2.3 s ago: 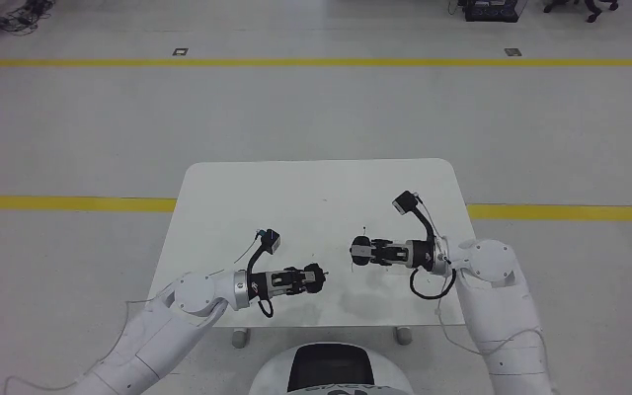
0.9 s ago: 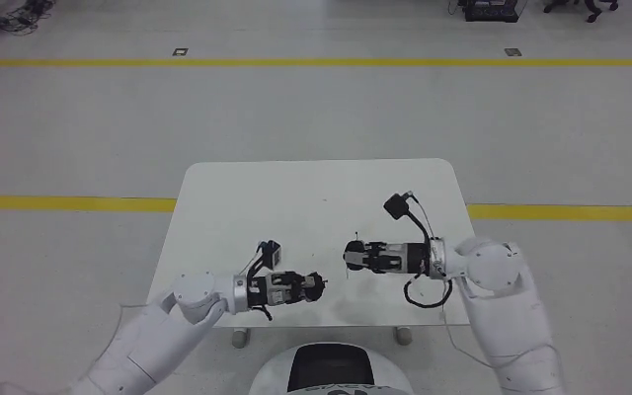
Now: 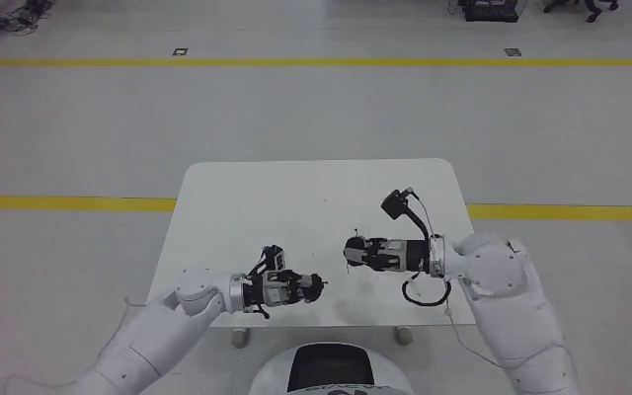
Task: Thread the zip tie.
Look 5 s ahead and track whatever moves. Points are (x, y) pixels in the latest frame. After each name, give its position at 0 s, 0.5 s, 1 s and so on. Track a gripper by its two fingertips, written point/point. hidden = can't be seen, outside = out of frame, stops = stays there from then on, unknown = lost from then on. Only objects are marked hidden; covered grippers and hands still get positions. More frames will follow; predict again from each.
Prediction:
thin black zip tie: (352, 251) (339, 255) (335, 255) stops
robot's right gripper: (344, 253)/(344, 253) (331, 257)/(332, 257) (329, 256)/(329, 256) (328, 255)/(328, 254) (327, 256)/(327, 256) stops

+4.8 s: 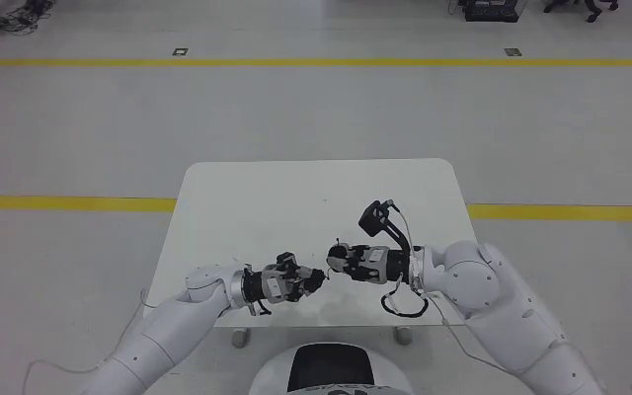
thin black zip tie: (332, 260) (334, 258) (333, 261) (332, 262) (331, 264) (332, 266) (331, 267) (327, 261) (316, 252) (307, 246) (310, 244)
short black eyelet piece: (323, 278) (323, 277) (322, 276) (322, 276) (322, 275) (323, 276) (324, 277) (321, 274) (312, 265) (306, 261) (310, 258)
robot's left gripper: (325, 277)/(324, 277) (324, 276)/(324, 276) (324, 275)/(324, 275) (323, 275)/(323, 274) (323, 275)/(323, 275) (324, 277)/(324, 276) (326, 278)/(326, 277) (322, 275)/(322, 275) (318, 267)/(318, 267) (306, 262)/(306, 262) (310, 256)/(310, 256)
robot's right gripper: (327, 260)/(327, 260) (329, 259)/(330, 258) (329, 262)/(329, 261) (328, 264)/(328, 263) (327, 267)/(328, 266) (328, 267)/(329, 266) (327, 267)/(327, 267) (333, 269)/(350, 241) (340, 264)/(354, 237) (379, 243)/(356, 253) (385, 237)/(352, 258)

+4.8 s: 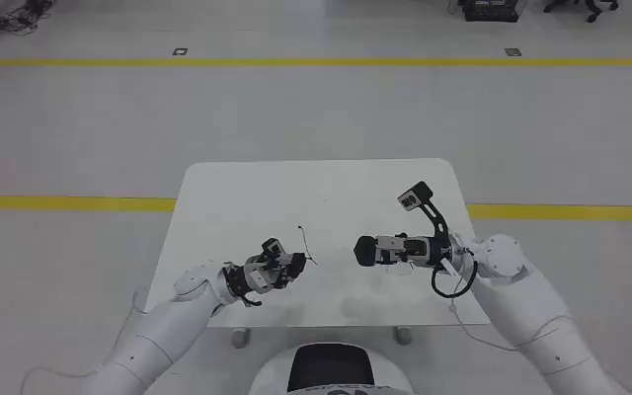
thin black zip tie: (306, 245) (315, 244) (318, 245) (322, 246) stops
short black eyelet piece: (305, 260) (315, 256) (319, 257) (323, 258) stops
robot's left gripper: (306, 260)/(306, 260) (316, 257)/(316, 256) (320, 258)/(320, 257) (324, 259)/(324, 259) stops
robot's right gripper: (379, 243)/(355, 253) (393, 235)/(350, 266) (391, 231)/(347, 271) (380, 232)/(339, 277) (354, 246)/(336, 268) (344, 251)/(334, 264) (334, 256)/(333, 259) (333, 257)/(331, 261) stops

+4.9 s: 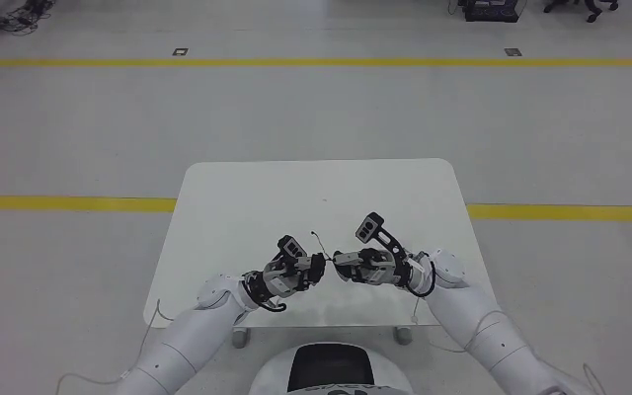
thin black zip tie: (324, 250) (323, 254) (329, 254) (334, 254) (337, 253) stops
robot's right gripper: (333, 262)/(332, 262) (336, 259)/(336, 259) (341, 255)/(341, 255) (346, 252)/(346, 252) (349, 250)/(348, 250) stops

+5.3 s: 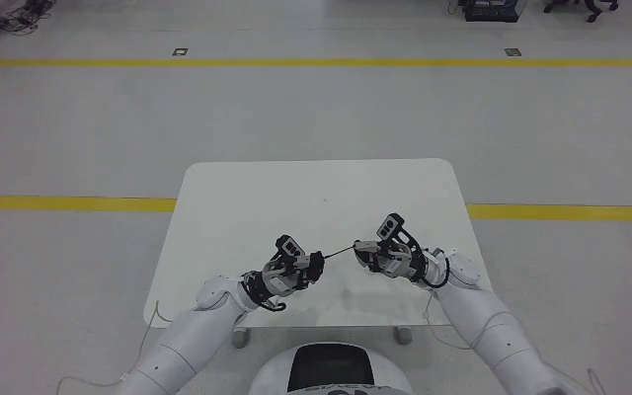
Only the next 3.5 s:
thin black zip tie: (342, 251) (342, 251) (343, 251) (348, 247) (339, 257) (327, 262) (321, 256) (321, 256)
short black eyelet piece: (324, 258) (324, 258) (324, 258) (324, 256) (324, 256) (319, 252) (311, 246) (310, 247)
robot's left gripper: (324, 260)/(324, 260) (324, 260)/(324, 260) (324, 260)/(324, 260) (324, 260)/(324, 260) (324, 260)/(324, 260) (324, 256)/(323, 256) (310, 253)/(310, 253) (310, 253)/(310, 253)
robot's right gripper: (353, 247)/(352, 247) (353, 247)/(352, 248) (354, 247)/(353, 247) (359, 243)/(359, 243) (371, 230)/(357, 250) (387, 218)/(356, 260) (398, 212)/(362, 253) (398, 212)/(362, 253)

